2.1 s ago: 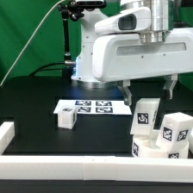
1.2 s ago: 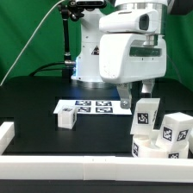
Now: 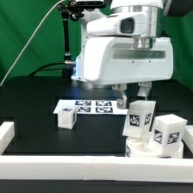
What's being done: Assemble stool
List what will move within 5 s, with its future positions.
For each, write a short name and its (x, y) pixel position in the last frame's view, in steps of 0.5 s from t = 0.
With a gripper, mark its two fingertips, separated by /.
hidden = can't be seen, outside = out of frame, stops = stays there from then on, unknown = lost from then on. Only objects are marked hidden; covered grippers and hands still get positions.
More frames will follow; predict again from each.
white tagged stool leg: (139, 122) (136, 122) (134, 123) (132, 122) (134, 122) (135, 121) (136, 121) stops
white tagged stool leg: (167, 136) (160, 138) (158, 138) (159, 138) (160, 138) (157, 138) (156, 138) stops
gripper: (124, 108)/(138, 106) (122, 107)/(141, 107) (124, 108)/(143, 109) (127, 107)/(144, 109) (135, 107)/(146, 110) (142, 107)/(144, 110) (148, 106)/(144, 110) (152, 100)/(148, 106) (151, 96)/(158, 100) (144, 96)/(169, 98) (139, 97)/(172, 97)

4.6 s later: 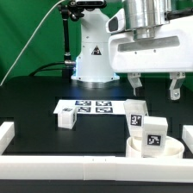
white tagged stool leg: (154, 138) (154, 138) (154, 138) (154, 138) (154, 138) (154, 138) (154, 138) (154, 138) (153, 138) (149, 138) (146, 138)
round white stool seat: (155, 152) (155, 152) (155, 152) (155, 152) (155, 152) (155, 152) (155, 152) (155, 152) (153, 152) (152, 151) (151, 151)
gripper: (143, 96)/(170, 98) (137, 97)/(173, 97) (136, 97)/(173, 95) (135, 99)/(165, 96) (135, 101)/(156, 96) (136, 104)/(145, 98) (135, 112)/(144, 105) (136, 111)/(141, 107) (133, 111)/(142, 108) (130, 110)/(146, 109) (131, 109)/(150, 110)

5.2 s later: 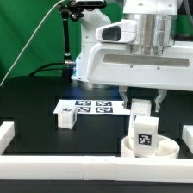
white tagged stool leg: (140, 120) (138, 121) (139, 121) (140, 122) (141, 123) (142, 123) stops
white tagged stool leg: (146, 138) (143, 137) (144, 137) (143, 137) (142, 137) (142, 136) (145, 138) stops
gripper: (131, 109)/(150, 110) (132, 109)/(149, 112) (136, 109)/(148, 113) (135, 109)/(140, 114) (140, 111)/(136, 114) (145, 111)/(137, 114) (152, 104)/(142, 111) (149, 104)/(157, 111) (147, 106)/(173, 110) (140, 108)/(174, 110) (130, 111)/(167, 109)

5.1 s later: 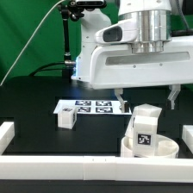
white tagged stool leg: (142, 124) (142, 124) (141, 124) (141, 124) (140, 124) (139, 125) (137, 125) (136, 124) (136, 123) (137, 123) (138, 122)
gripper: (129, 111)/(165, 109) (127, 112)/(159, 109) (126, 113)/(151, 108) (132, 112)/(146, 109) (128, 111)/(146, 110) (131, 110)/(150, 112) (134, 110)/(150, 112) (137, 110)/(148, 113) (141, 110)/(144, 113) (145, 109)/(141, 114) (150, 103)/(148, 110)

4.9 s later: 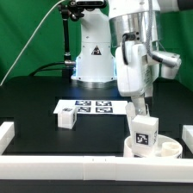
gripper: (149, 105)/(145, 112) (147, 102)/(155, 108) (145, 100)/(168, 105) (143, 99)/(173, 102) (138, 98)/(175, 99) (136, 99)/(171, 97) (139, 102)/(164, 97) (138, 106)/(153, 100) (136, 111)/(150, 105) (132, 111)/(142, 107) (131, 110)/(143, 107)

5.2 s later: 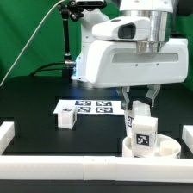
white tagged stool leg: (138, 122) (142, 121) stops
white tagged stool leg: (144, 138) (134, 135) stops
round white stool seat: (152, 150) (149, 149) stops
gripper: (130, 109)/(144, 107) (131, 107)/(149, 107) (128, 106)/(156, 107) (94, 85)/(129, 85) (83, 86)/(118, 87) (61, 94)/(95, 97) (51, 95)/(84, 98) (43, 100)/(73, 103) (46, 99)/(75, 102) (45, 104)/(74, 107) (51, 114)/(78, 116)

